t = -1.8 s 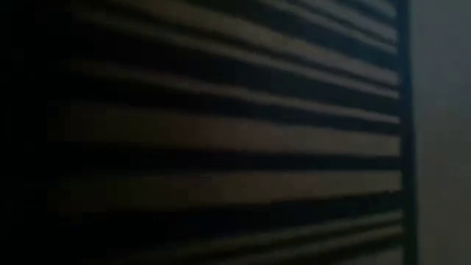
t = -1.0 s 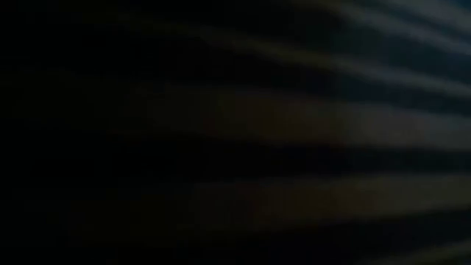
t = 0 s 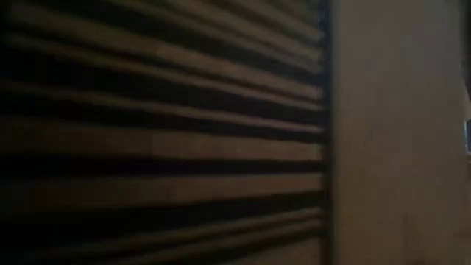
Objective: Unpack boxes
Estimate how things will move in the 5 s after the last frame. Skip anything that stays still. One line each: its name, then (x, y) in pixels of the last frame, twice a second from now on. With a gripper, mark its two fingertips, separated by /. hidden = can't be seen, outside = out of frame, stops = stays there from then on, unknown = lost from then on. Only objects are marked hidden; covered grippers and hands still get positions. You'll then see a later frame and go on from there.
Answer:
brown cardboard box: (213, 132) (207, 132) (213, 132) (213, 132) (224, 132) (232, 132) (235, 132) (229, 132) (210, 124) (180, 119) (155, 118)
black robot gripper: outside outside outside outside outside outside outside outside outside (283, 59)/(287, 70) (254, 74)/(258, 85)

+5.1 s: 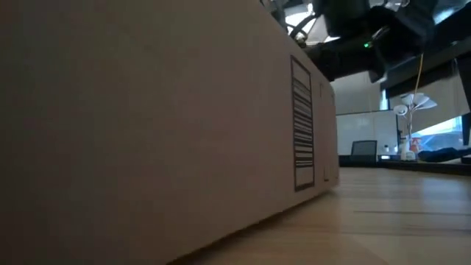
brown cardboard box: (151, 118) (157, 128) (155, 129) (161, 130) (169, 131) (177, 132) (209, 132) (219, 132) (229, 132) (235, 132) (235, 132)
black robot gripper: (247, 77)/(250, 88) (247, 74)/(250, 85) (244, 77)/(247, 88) (247, 79)/(251, 90) (252, 82)/(256, 93) (258, 85)/(261, 96) outside outside outside outside outside

